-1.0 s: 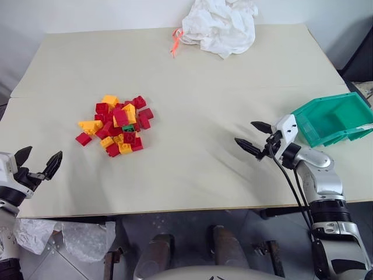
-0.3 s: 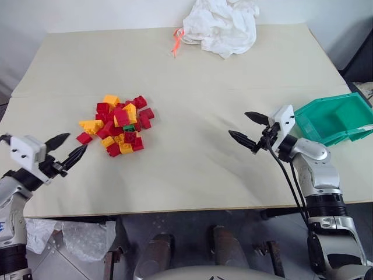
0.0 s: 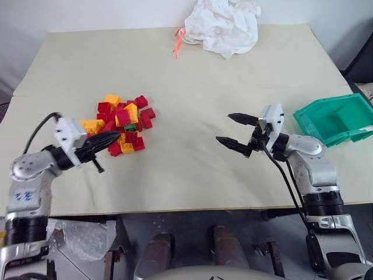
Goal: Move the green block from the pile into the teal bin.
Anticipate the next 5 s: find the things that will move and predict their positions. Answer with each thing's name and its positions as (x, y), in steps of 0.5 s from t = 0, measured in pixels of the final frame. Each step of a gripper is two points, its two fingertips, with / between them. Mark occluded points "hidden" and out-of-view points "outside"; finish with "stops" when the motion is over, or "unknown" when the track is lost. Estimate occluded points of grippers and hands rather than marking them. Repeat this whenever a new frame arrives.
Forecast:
green block: (131, 127) hidden (123, 125) (123, 127) (125, 127) (124, 127) (118, 125) (111, 122) (146, 110) (212, 142) (227, 146)
left gripper: (119, 131)/(121, 135) (142, 117)/(145, 120) (110, 124)/(111, 127) (100, 124)/(107, 132) (82, 122)/(98, 139) (108, 113)/(122, 132) (117, 110)/(127, 124) (111, 110)/(121, 120) (149, 95)/(157, 108) (216, 120)/(221, 136) (163, 105)/(173, 129)
right gripper: (228, 116)/(216, 137) (222, 114)/(212, 138) (226, 113)/(214, 136) (226, 110)/(214, 133) (226, 107)/(214, 130) (223, 108)/(212, 131) (225, 110)/(213, 133) (227, 108)/(214, 131) (228, 106)/(216, 129) (259, 120)/(243, 141) (284, 129)/(267, 152)

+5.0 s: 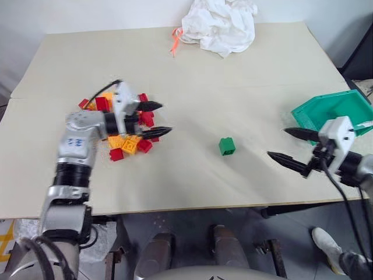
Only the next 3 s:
green block: (227, 146) (227, 146) (227, 144) (258, 128) (336, 94) (340, 111) (337, 119)
left gripper: (163, 105)/(173, 129) (142, 111)/(151, 135) (143, 120)/(151, 145) (156, 118)/(163, 146) (191, 108)/(196, 137) (182, 109)/(189, 135) (110, 125)/(126, 145)
right gripper: (284, 129)/(267, 152) (272, 128)/(254, 148) (237, 136)/(223, 149) (265, 127)/(252, 135) (341, 93)/(329, 102) (335, 93)/(319, 101) (269, 116)/(259, 136)

